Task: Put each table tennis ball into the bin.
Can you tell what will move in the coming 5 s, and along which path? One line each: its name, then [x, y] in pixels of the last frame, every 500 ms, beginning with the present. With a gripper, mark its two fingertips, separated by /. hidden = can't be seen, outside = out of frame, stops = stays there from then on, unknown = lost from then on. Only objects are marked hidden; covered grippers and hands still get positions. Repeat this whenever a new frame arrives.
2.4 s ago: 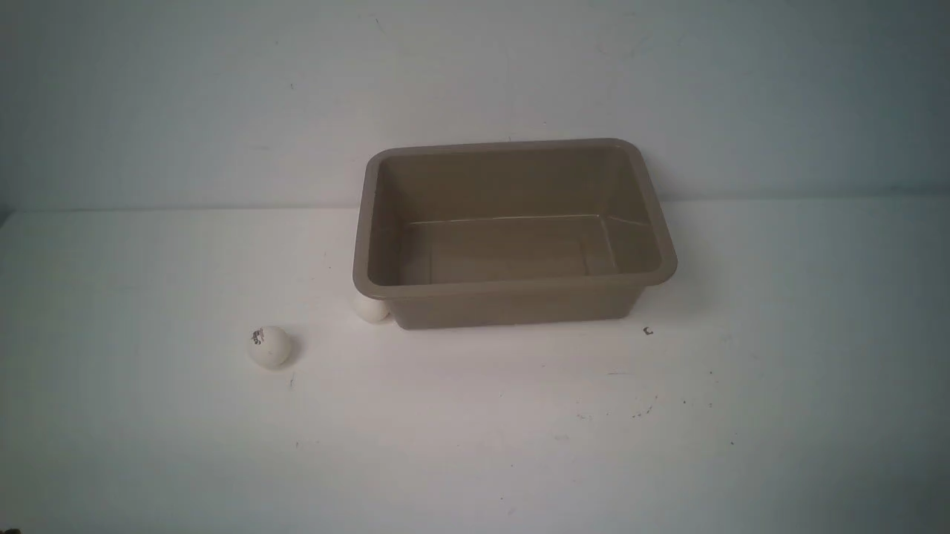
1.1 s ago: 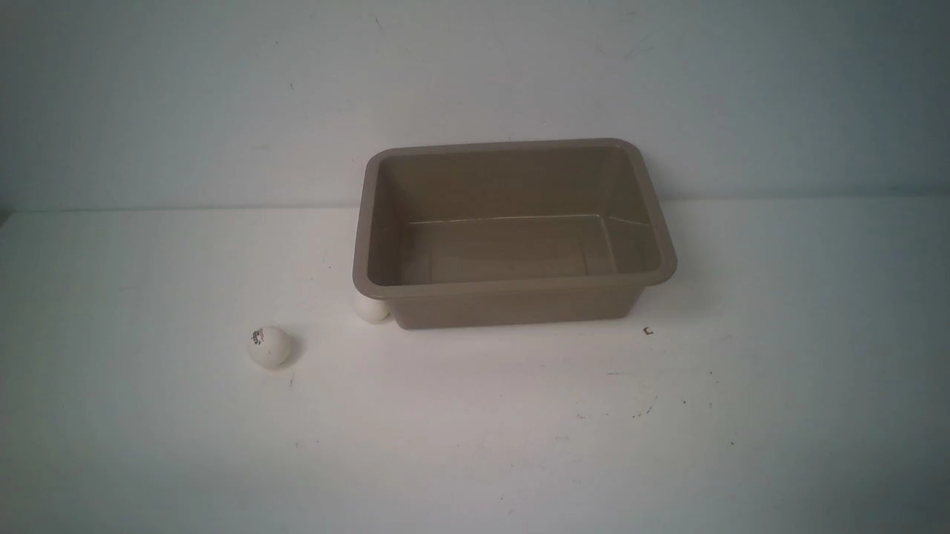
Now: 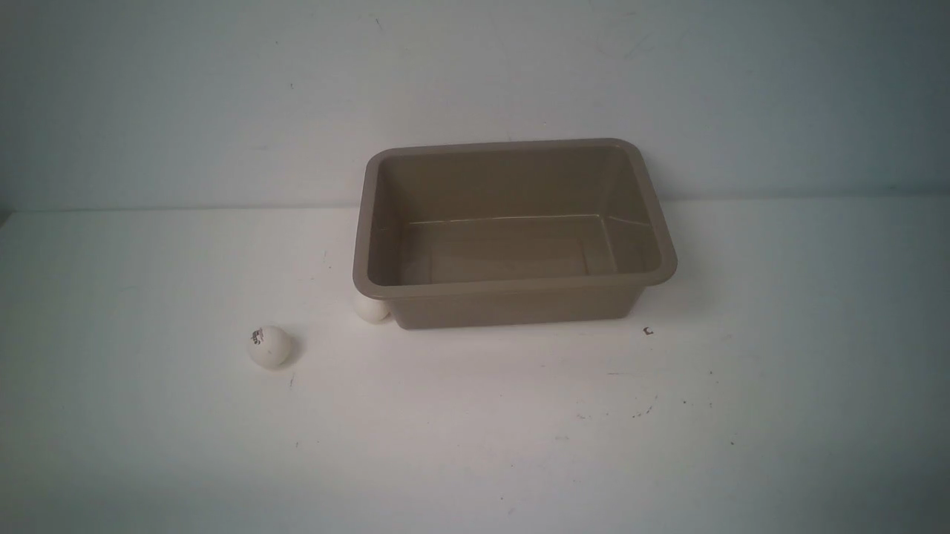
robot's left gripper: outside outside outside outside outside [90, 206]/[90, 206] [204, 307]/[232, 307] [213, 282]/[247, 285] [225, 297]/[270, 304] [233, 316]/[277, 323] [247, 320]/[291, 325]

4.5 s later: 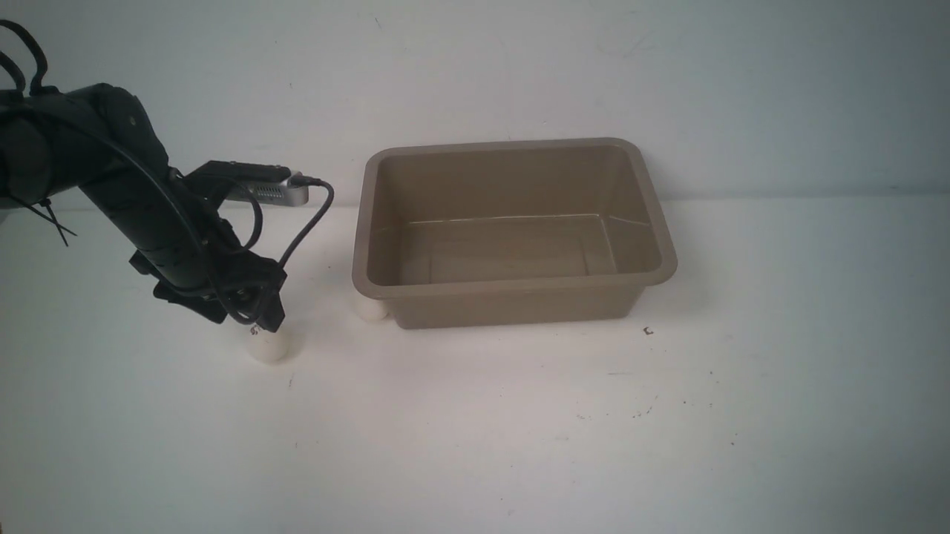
white table tennis ball: [269, 343] [269, 343] [269, 343] [269, 343] [269, 343] hidden [444, 271] [463, 236] [488, 225] [506, 223] [521, 220]
robot's left gripper: [233, 316]/[277, 323] [247, 320]/[291, 325] [254, 316]/[297, 322] [250, 334]/[293, 341] [263, 351]/[293, 355] [352, 145]/[384, 156] [436, 245]/[466, 257] [346, 168]/[381, 186] [156, 98]/[156, 98] [246, 273]/[246, 273] [283, 280]/[287, 288]

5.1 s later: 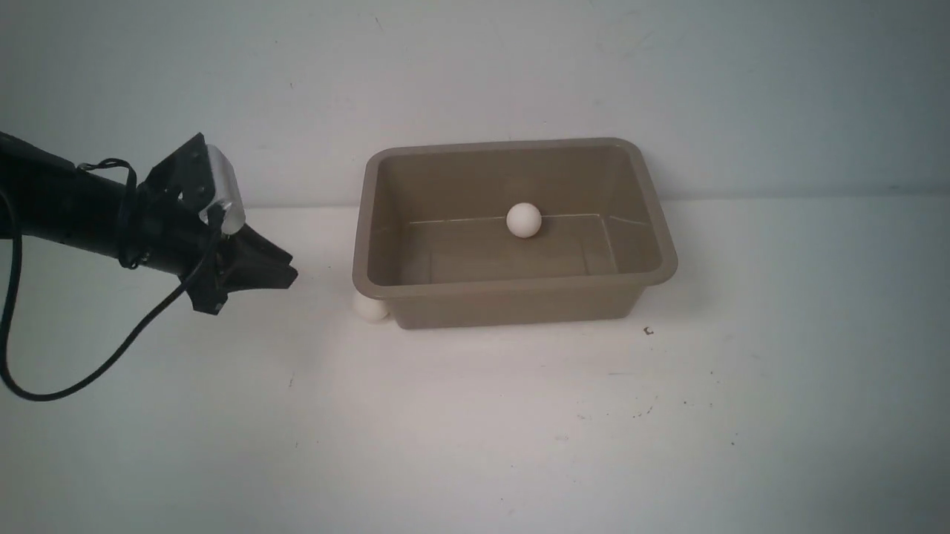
white table tennis ball: [524, 220] [546, 220] [563, 218] [557, 218] [545, 220] stops
white table tennis ball: [373, 303] [373, 303] [373, 303] [371, 286] hidden [319, 266] [364, 271] [408, 277] [450, 283] [478, 291] [494, 294]
robot's left gripper: [288, 270]/[291, 281] [309, 291]/[312, 321] [353, 290]/[359, 323] [360, 273]/[371, 303] [369, 269]/[383, 295] [315, 260]/[332, 274] [335, 125]/[355, 138] [435, 199]/[458, 208] [434, 230]/[465, 241] [316, 115]/[316, 115] [129, 175]/[129, 175]

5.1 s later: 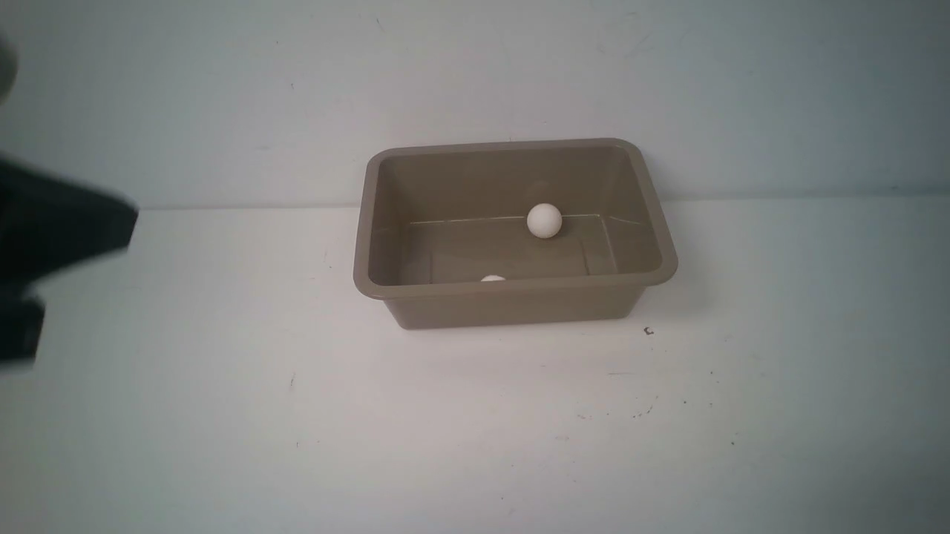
white table tennis ball: [493, 294] [464, 295] [456, 295] [467, 294] [473, 294] [477, 294] [474, 294] stops
robot's left gripper: [121, 221]/[121, 221] [97, 436]/[97, 436] [155, 449]/[155, 449] outside outside outside outside [13, 519]/[13, 519] outside stops

